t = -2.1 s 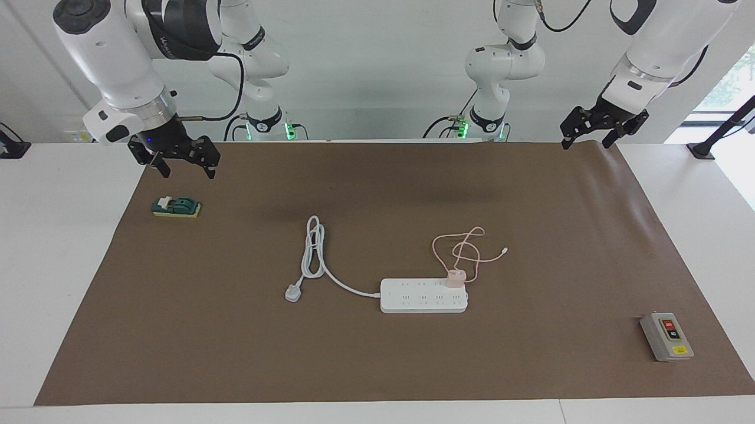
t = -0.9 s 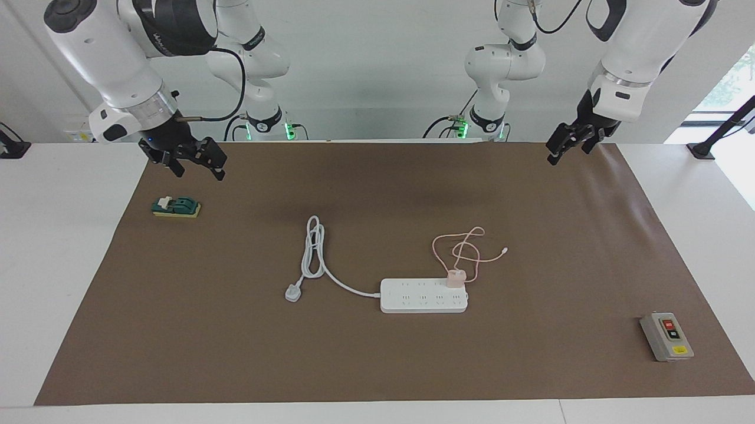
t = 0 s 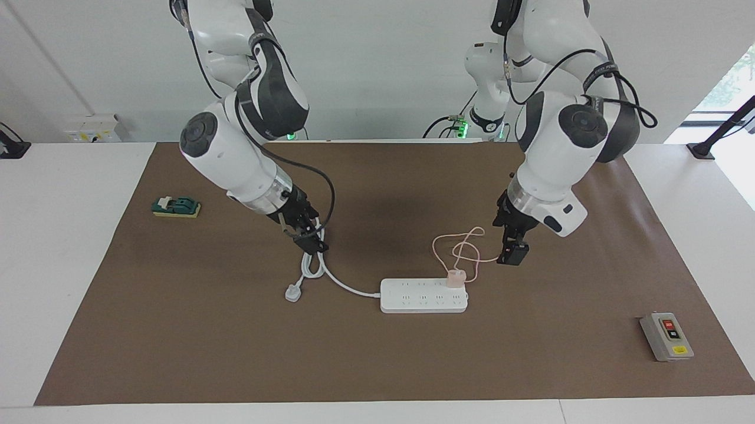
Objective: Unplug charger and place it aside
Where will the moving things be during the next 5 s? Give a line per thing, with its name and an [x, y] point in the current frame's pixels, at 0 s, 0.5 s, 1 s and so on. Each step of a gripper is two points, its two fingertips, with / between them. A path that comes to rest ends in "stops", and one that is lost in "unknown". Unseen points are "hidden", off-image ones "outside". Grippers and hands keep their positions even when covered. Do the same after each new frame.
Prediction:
robot's left gripper: [504, 262]/[499, 228] [498, 302]/[491, 266] [492, 305]/[485, 270] [485, 308]/[478, 274] [470, 295]/[464, 263] stops
robot's right gripper: [315, 218]/[323, 248] [351, 250]/[357, 283] [364, 278]/[369, 311] [384, 283]/[391, 315] [397, 277]/[404, 309] [403, 279]/[410, 310] [402, 279]/[409, 310] [392, 278]/[399, 310] [392, 268]/[399, 299] [391, 269]/[398, 300] [389, 274]/[396, 304]

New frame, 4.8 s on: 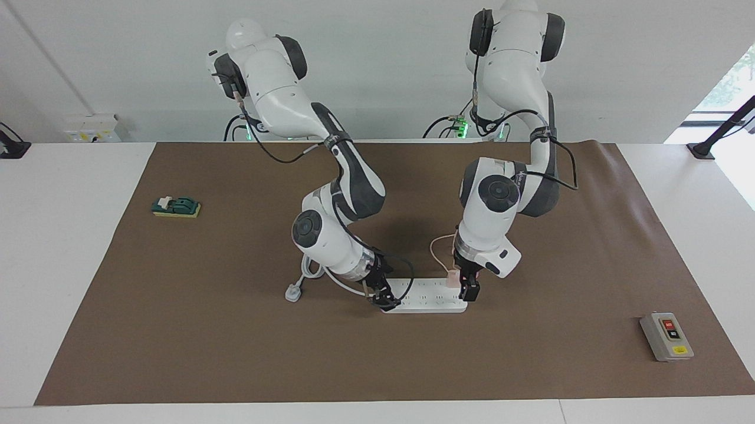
pink charger with cable: [455, 278] [455, 278] [455, 278] [455, 278] [455, 278] [455, 278] [455, 278] [455, 278] [455, 278] [455, 278] [470, 261]
robot's left gripper: [465, 297]/[459, 265] [465, 297]/[459, 265] [465, 296]/[459, 265] [462, 296]/[457, 264] [459, 293]/[455, 263] [457, 286]/[455, 273] [457, 285]/[456, 275] [457, 284]/[457, 274] [457, 284]/[457, 274] [457, 284]/[457, 274] [463, 277]/[462, 267]

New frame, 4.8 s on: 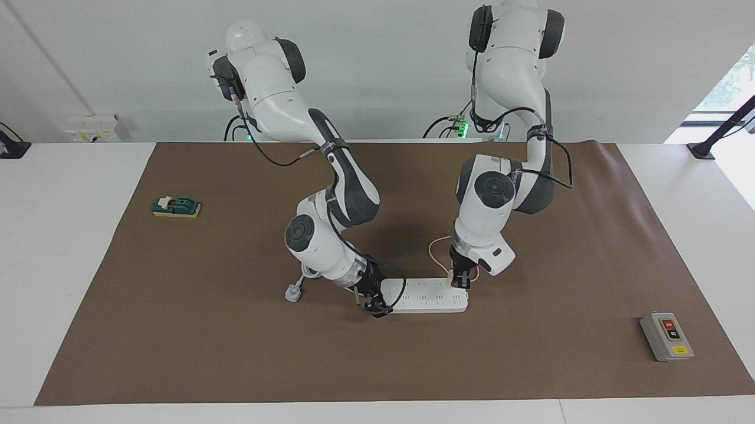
pink charger with cable: [455, 278] [498, 230] [495, 233] [492, 236] [514, 219] [511, 208] [504, 205] [509, 204] [515, 206] stops
robot's left gripper: [457, 285]/[456, 275] [503, 236]/[500, 225] [488, 238]/[490, 227] [498, 233]/[507, 227] [518, 216]/[527, 213] [501, 205]/[509, 206] [505, 203]/[513, 206] [505, 203]/[513, 206] [511, 200]/[530, 206] [527, 197]/[552, 203] [550, 179]/[577, 178]
robot's right gripper: [384, 283]/[389, 311] [384, 283]/[389, 311] [382, 282]/[388, 313] [362, 280]/[370, 311] [299, 253]/[318, 279] [222, 206]/[253, 224] [190, 170]/[230, 178] [186, 160]/[224, 169] [180, 158]/[219, 165] [167, 158]/[207, 163] [166, 151]/[207, 154]

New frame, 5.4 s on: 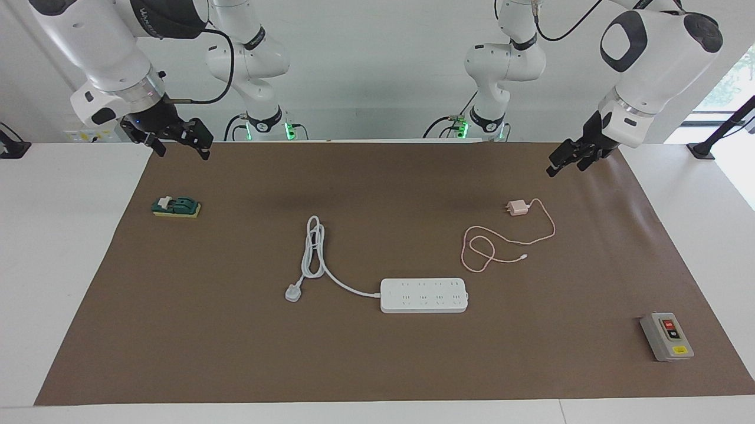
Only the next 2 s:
robot's left gripper: [556, 170]/[586, 162] [575, 163]/[606, 155] [582, 164]/[614, 155] [568, 167]/[602, 159] [559, 164]/[596, 161]

